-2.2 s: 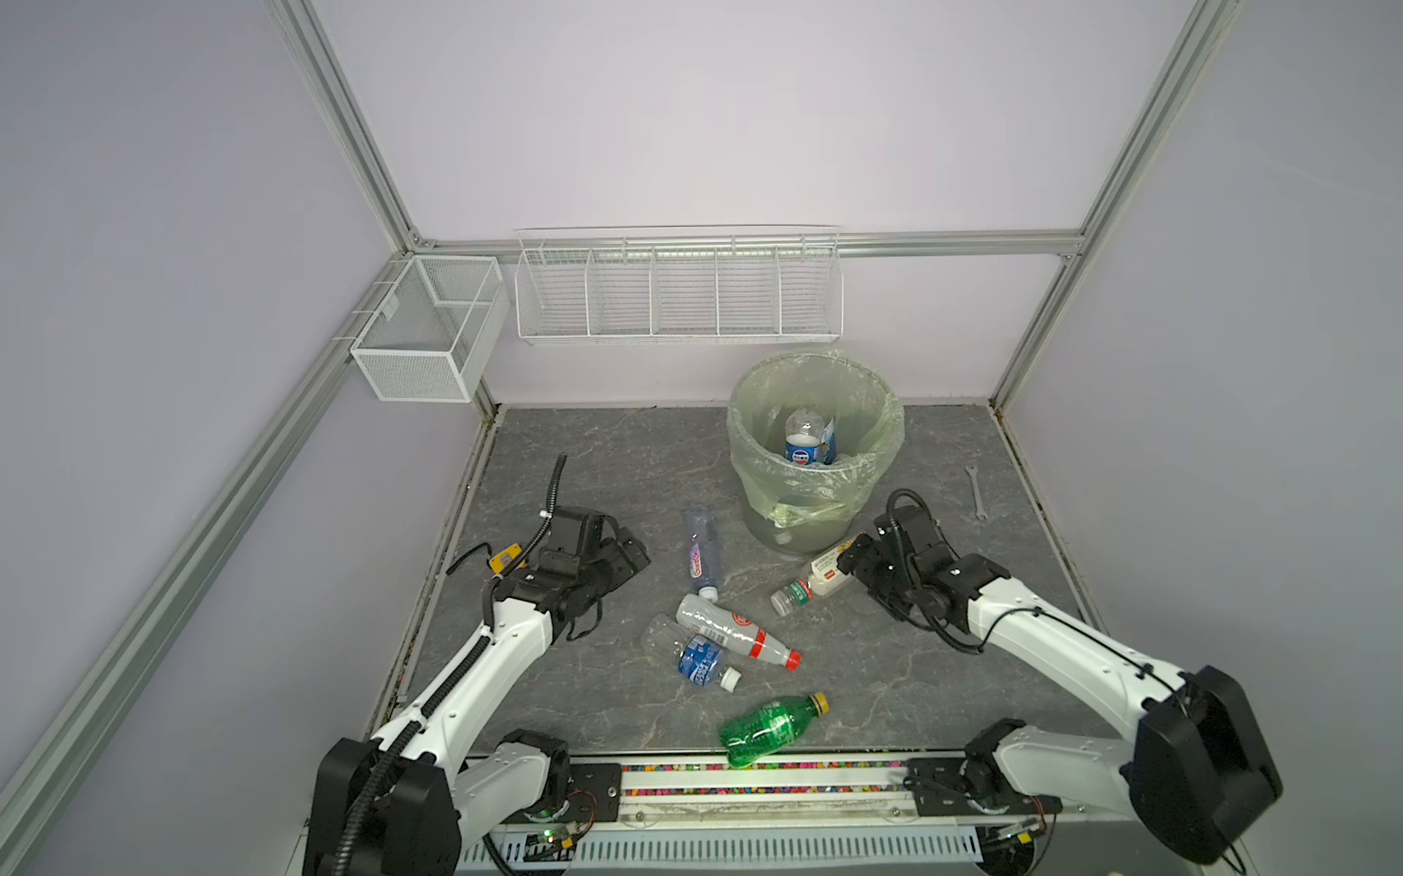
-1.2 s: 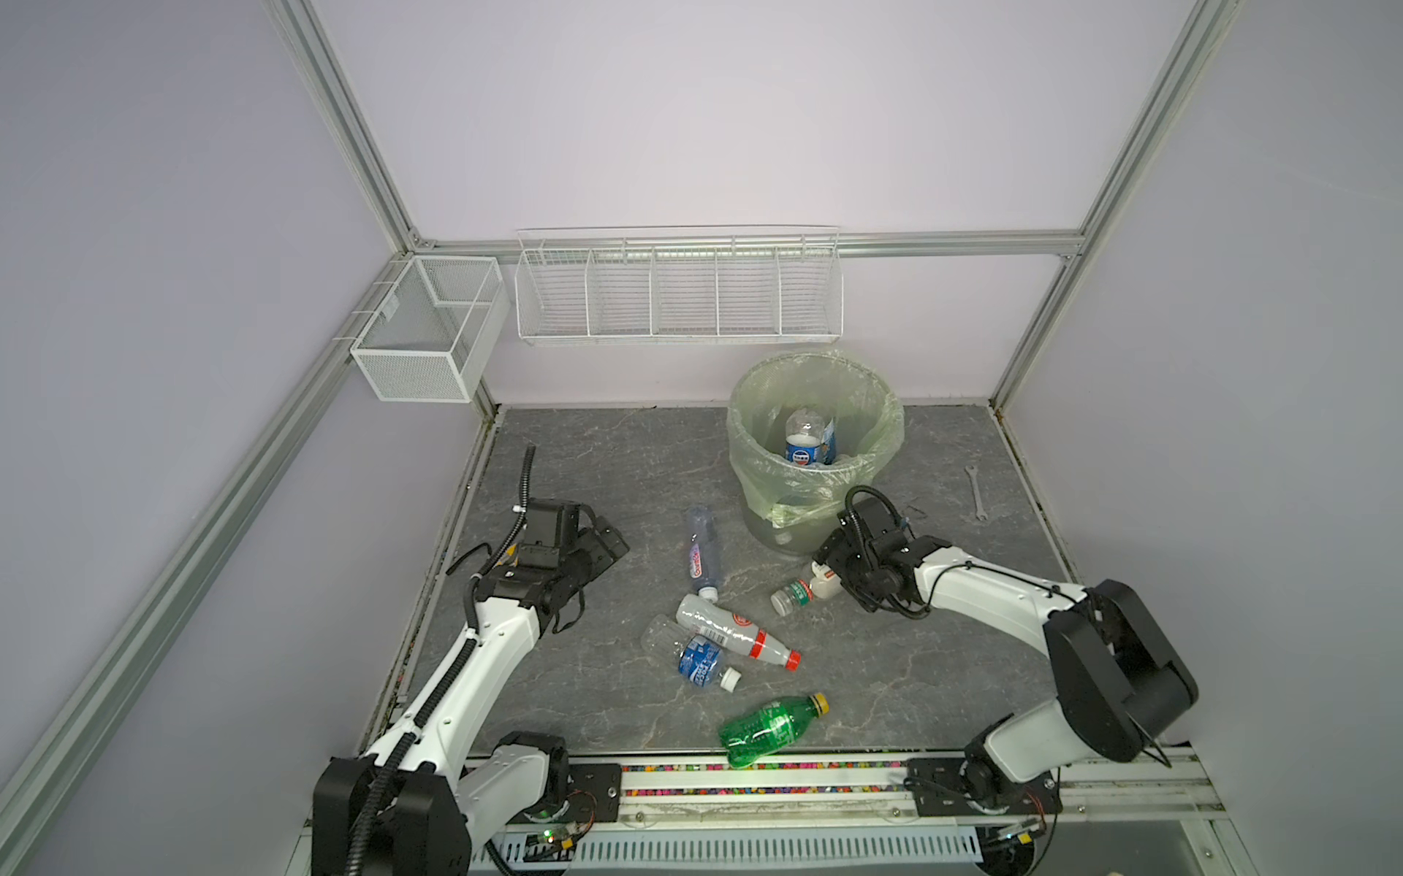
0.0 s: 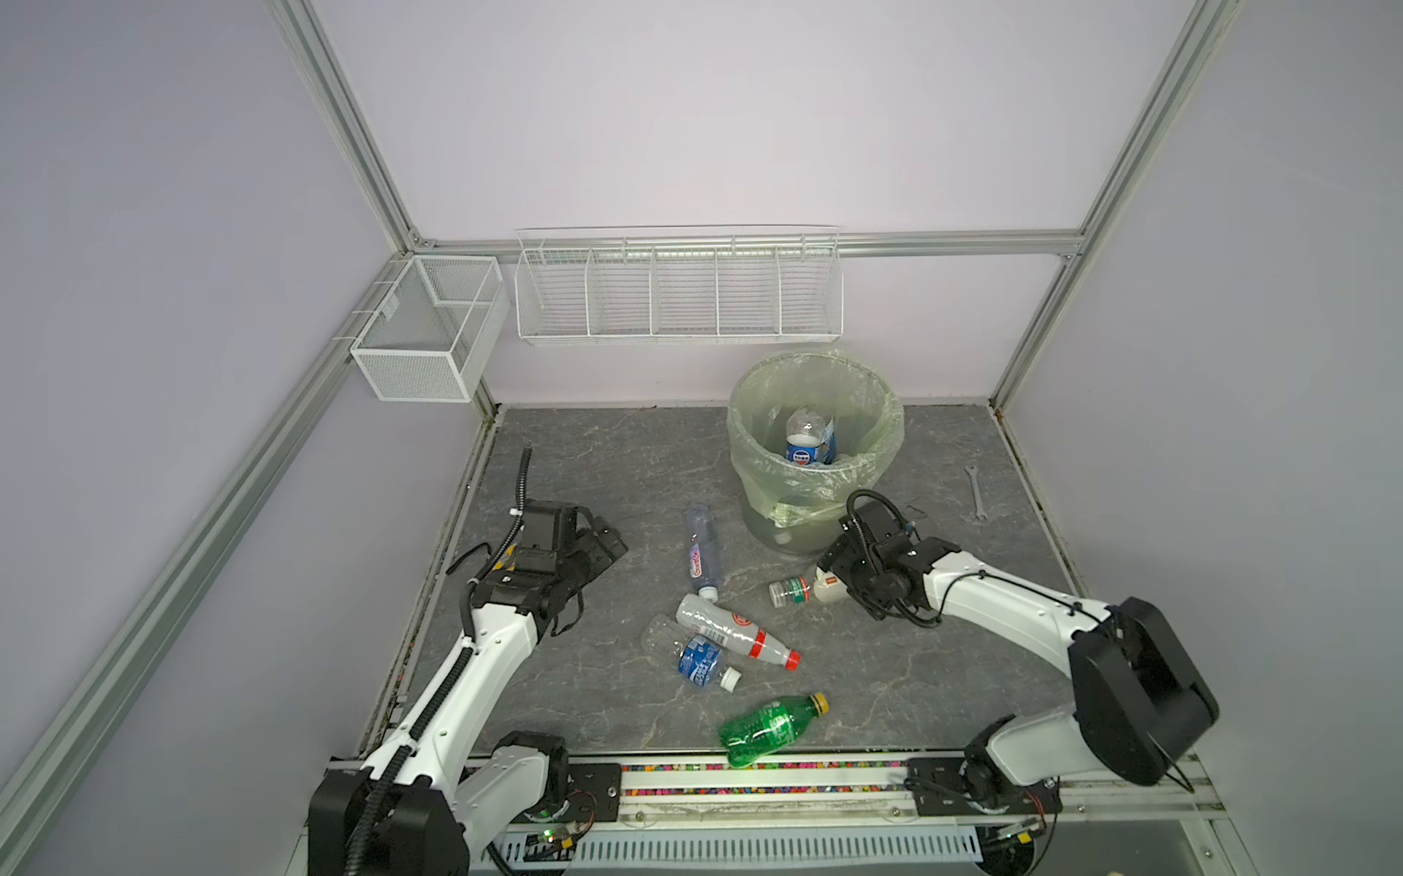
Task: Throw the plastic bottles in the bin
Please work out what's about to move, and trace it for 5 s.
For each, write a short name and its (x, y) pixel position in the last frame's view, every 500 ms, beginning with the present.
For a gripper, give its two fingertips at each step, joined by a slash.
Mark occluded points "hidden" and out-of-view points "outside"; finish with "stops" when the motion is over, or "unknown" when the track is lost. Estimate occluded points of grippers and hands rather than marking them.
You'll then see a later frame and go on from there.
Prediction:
clear bottle with white and orange label: (820, 587) (827, 593) (830, 595) (833, 599) (851, 595) (878, 571) (906, 511) (910, 471) (905, 449) (826, 408) (795, 425)
robot's right gripper: (825, 562)/(861, 595) (817, 562)/(851, 599) (830, 569)/(861, 601) (834, 573)/(860, 598) (851, 564)/(874, 584) (875, 545)/(902, 559) (896, 502)/(926, 513) (900, 449)/(928, 460) (904, 442)/(931, 454) (832, 353)/(867, 386) (876, 371)/(915, 402)

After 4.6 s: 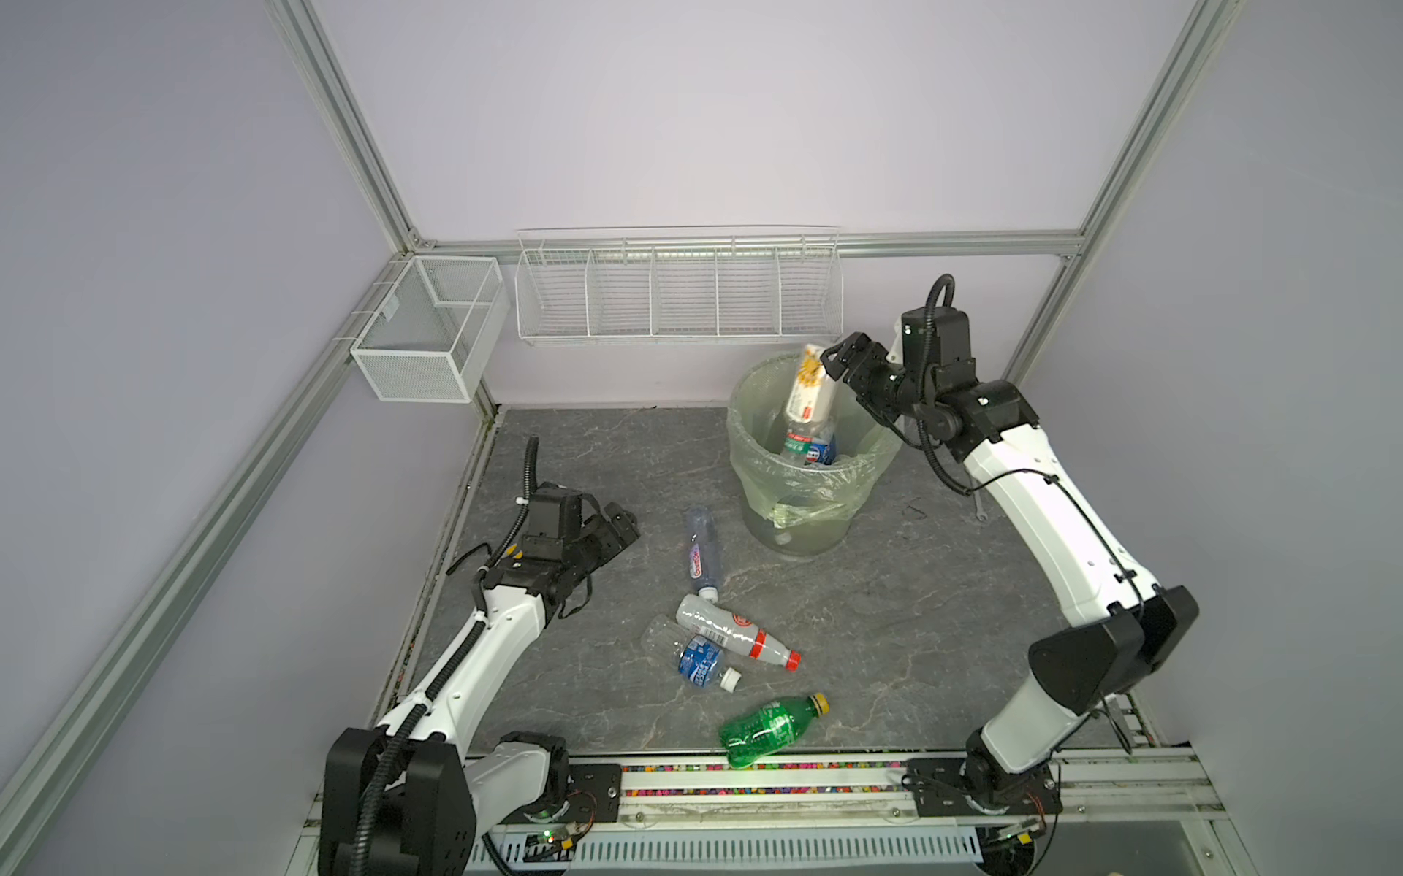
clear bottle with white and orange label: (807, 399) (792, 431) stops
robot's left gripper: (590, 552)/(633, 519) (589, 553)/(632, 520) (588, 564)/(630, 529) (589, 597)/(632, 558) (587, 599)/(631, 562) (584, 594)/(630, 559) (573, 591)/(619, 555) stops
robot's right gripper: (825, 353)/(859, 387) (884, 382)/(924, 411) (873, 460)/(919, 476) (856, 524)/(902, 528) (830, 594)/(875, 578) (790, 664)/(827, 624) (781, 734)/(798, 675) (777, 762)/(784, 698) (769, 763)/(769, 700) (762, 750)/(767, 686) (756, 737)/(759, 697)

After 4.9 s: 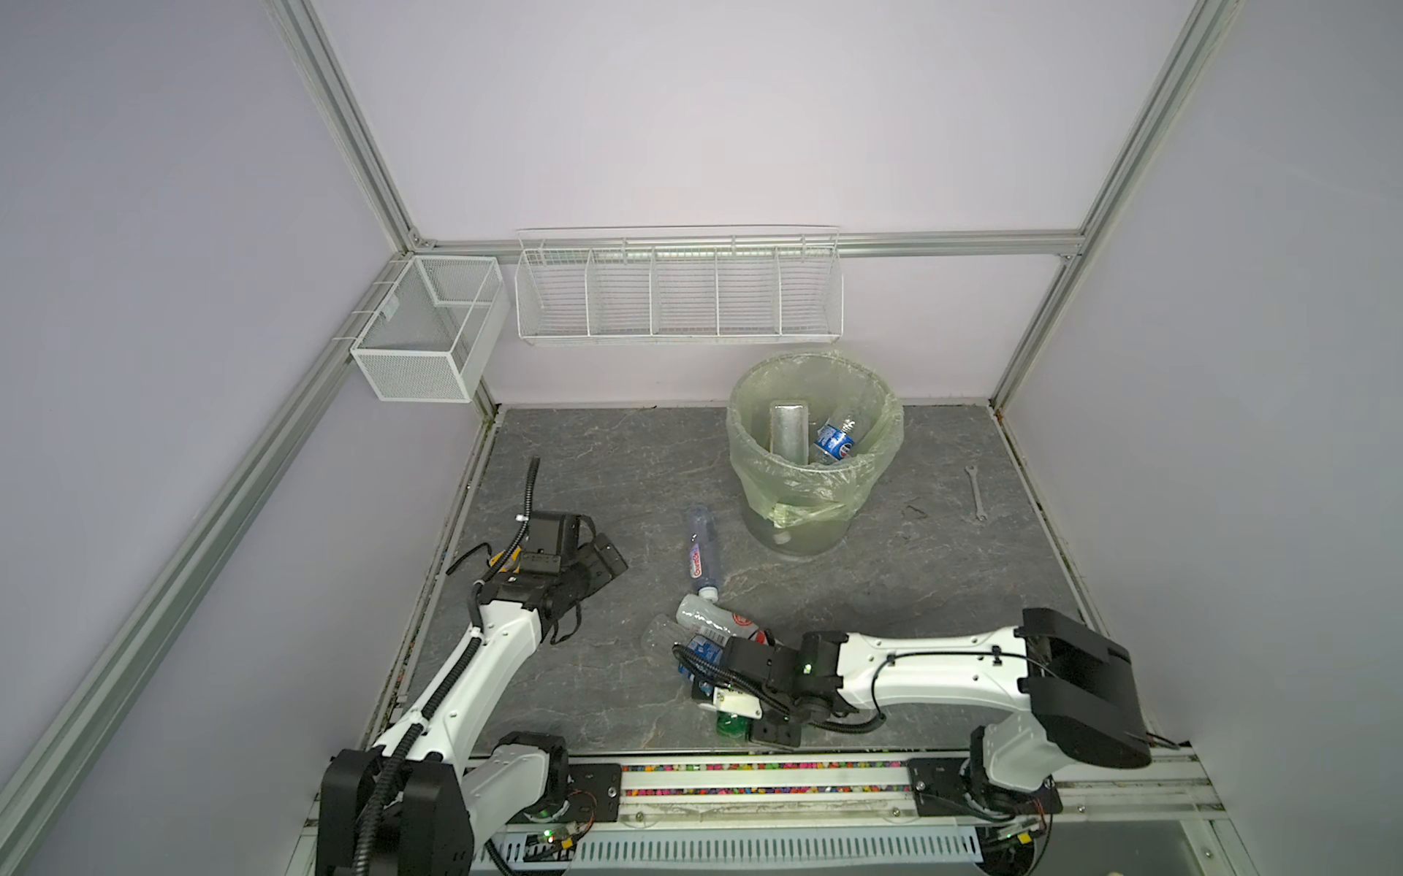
green bottle with yellow cap: (767, 718) (769, 711) (777, 682) (808, 634) (842, 586) (890, 554) (915, 552) (897, 466) (877, 453) (858, 439) (857, 438)
robot's right gripper: (756, 738)/(759, 697) (756, 730)/(761, 693) (757, 697)/(767, 663) (782, 620)/(803, 598) (816, 573)/(843, 561) (871, 540)/(901, 537) (899, 536)/(929, 535) (879, 455)/(910, 452) (826, 375)/(881, 372) (885, 437)/(943, 437) (884, 495)/(939, 496)

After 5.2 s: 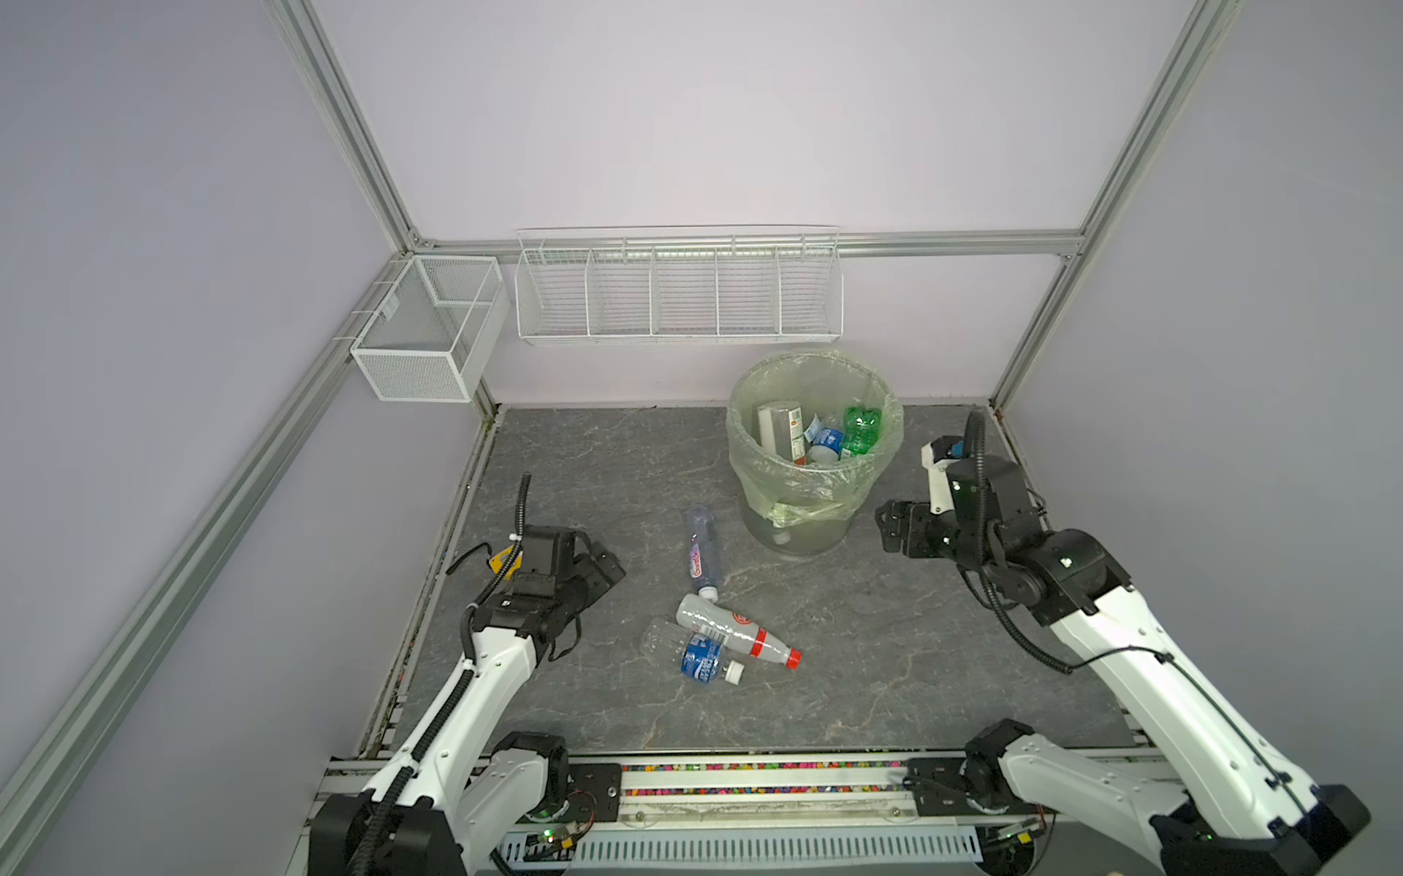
clear bottle with blue label: (693, 655) (693, 655) (693, 655) (693, 655) (693, 655) (693, 655) (693, 655) (691, 656) (677, 648) (665, 623) (671, 579)
clear bottle with red cap: (737, 633) (737, 633) (737, 633) (737, 633) (738, 633) (747, 637) (762, 647) stops
robot's left gripper: (571, 598)/(614, 560) (575, 633)/(617, 588) (584, 657)/(620, 605) (600, 668)/(637, 615) (631, 657)/(669, 606) (648, 662)/(685, 613) (647, 663)/(680, 619) (647, 657)/(672, 624) (628, 642)/(651, 613) (621, 612)/(646, 587) (626, 552)/(651, 530)
robot's right gripper: (877, 513)/(931, 513) (876, 535)/(928, 535) (875, 549)/(925, 549) (878, 560)/(928, 560) (884, 562)/(934, 562) (886, 563)/(938, 564) (887, 565)/(939, 565) (887, 567)/(940, 567) (887, 567)/(939, 568) stops

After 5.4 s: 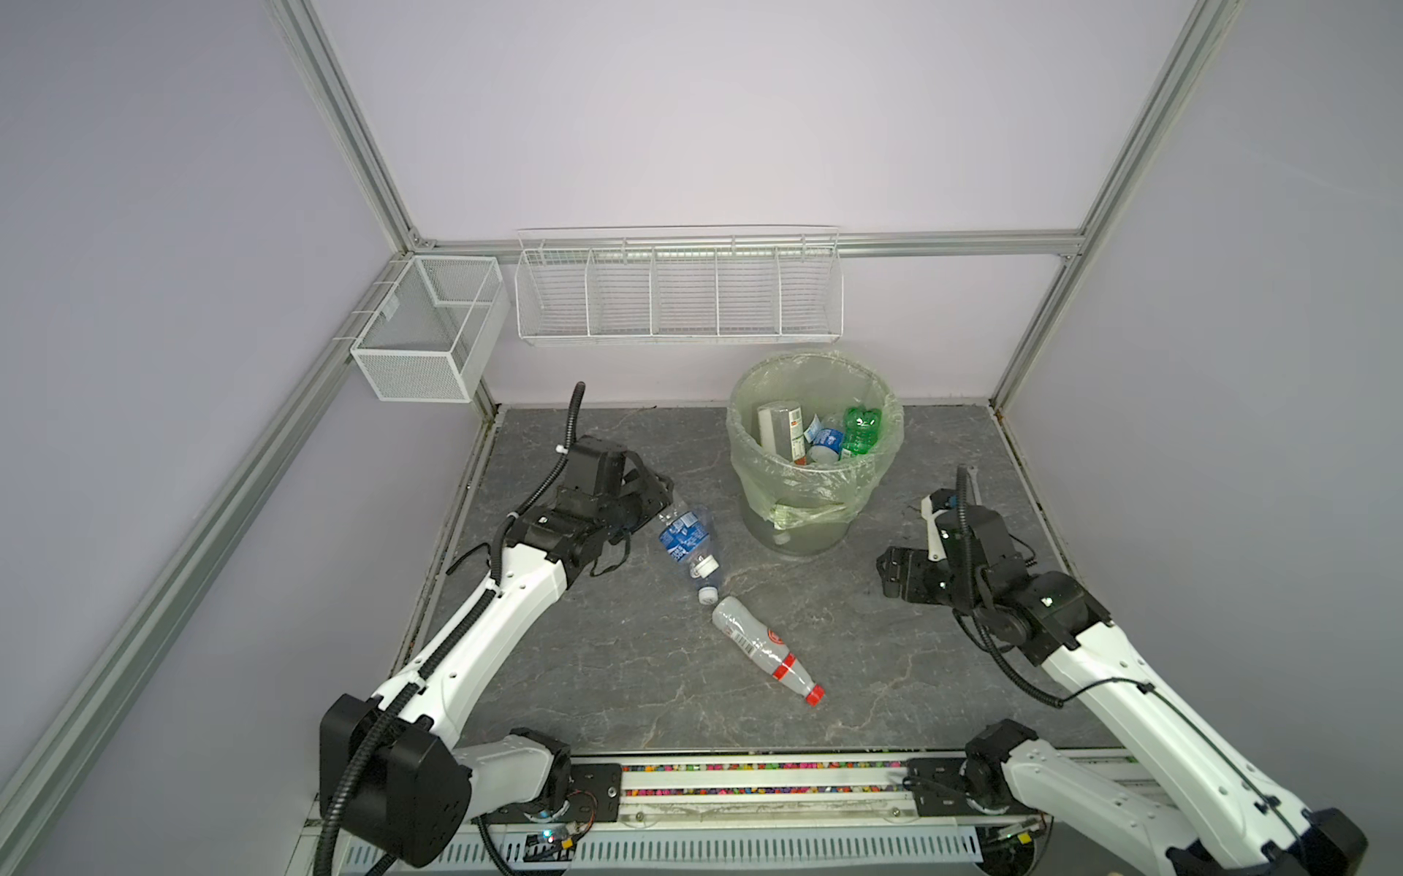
clear bottle with blue label: (682, 532) (705, 485) (702, 506) (769, 416) (819, 430) (836, 440) stops
robot's left gripper: (645, 503)/(669, 483) (681, 442)/(703, 425) (678, 470)/(699, 455) (738, 374)/(761, 356) (776, 370)/(817, 336) (723, 348)/(768, 315) (659, 423)/(703, 393) (629, 482)/(672, 451) (610, 517)/(649, 483) stops
robot's right gripper: (879, 562)/(930, 567) (884, 558)/(937, 563) (891, 558)/(945, 562) (894, 557)/(948, 562) (899, 558)/(954, 563) (896, 560)/(950, 564) (875, 563)/(926, 563) (841, 591)/(889, 581) (807, 645)/(848, 619) (776, 679)/(813, 643) (761, 699)/(797, 659)

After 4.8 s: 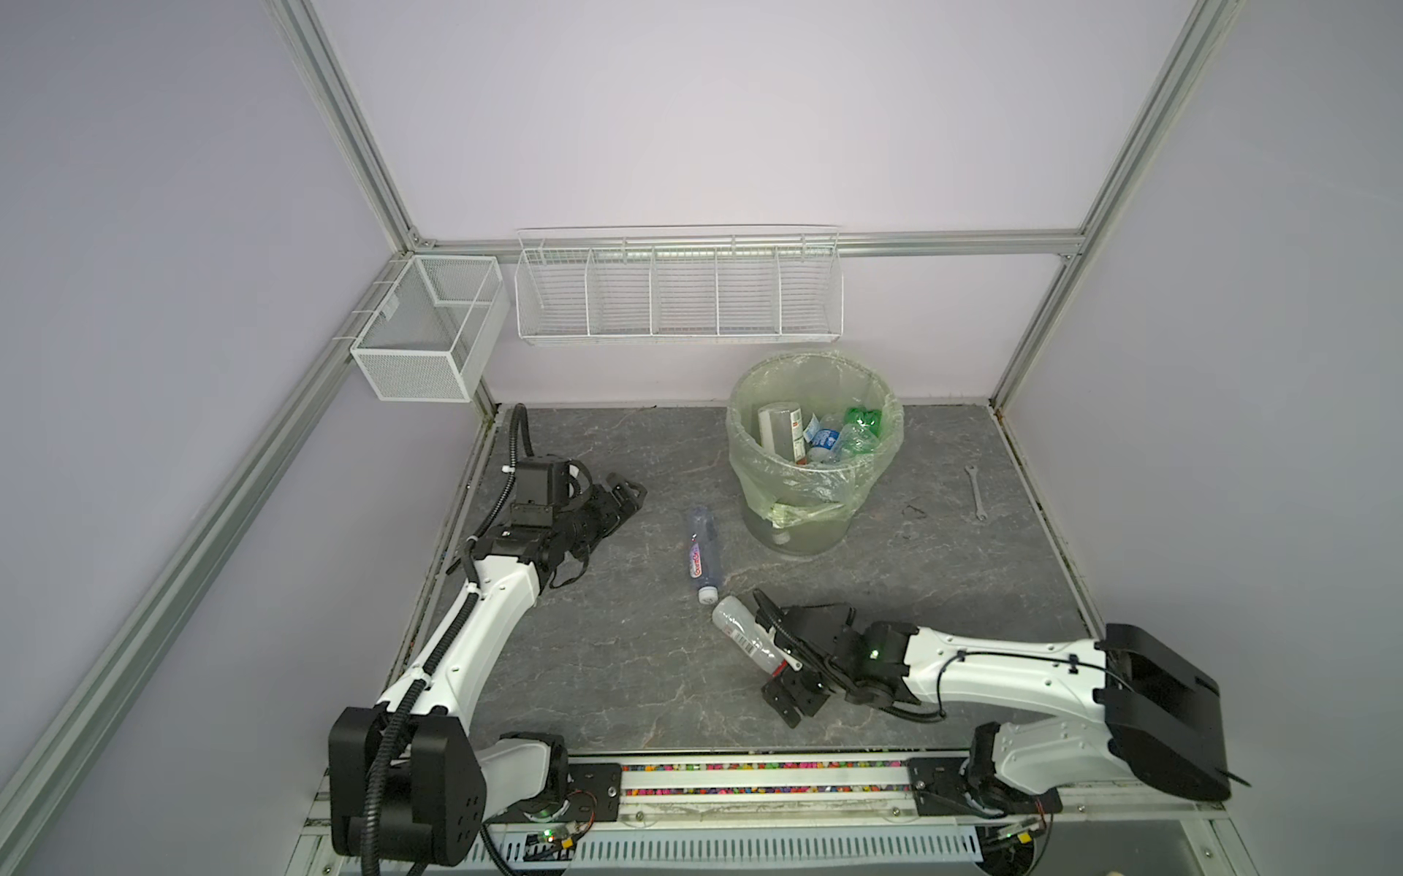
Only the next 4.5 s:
clear bottle with red cap: (765, 648) (762, 651) (756, 653) (767, 623) (778, 594) (811, 559) (863, 519) (898, 481) (869, 429) (824, 413)
robot's right gripper: (766, 699)/(804, 656) (766, 694)/(791, 666) (769, 686)/(782, 671) (771, 661)/(785, 645) (779, 634)/(794, 621) (801, 596)/(817, 586) (856, 560)/(874, 553) (899, 526)/(919, 521) (865, 451)/(885, 446) (829, 418)/(884, 406)

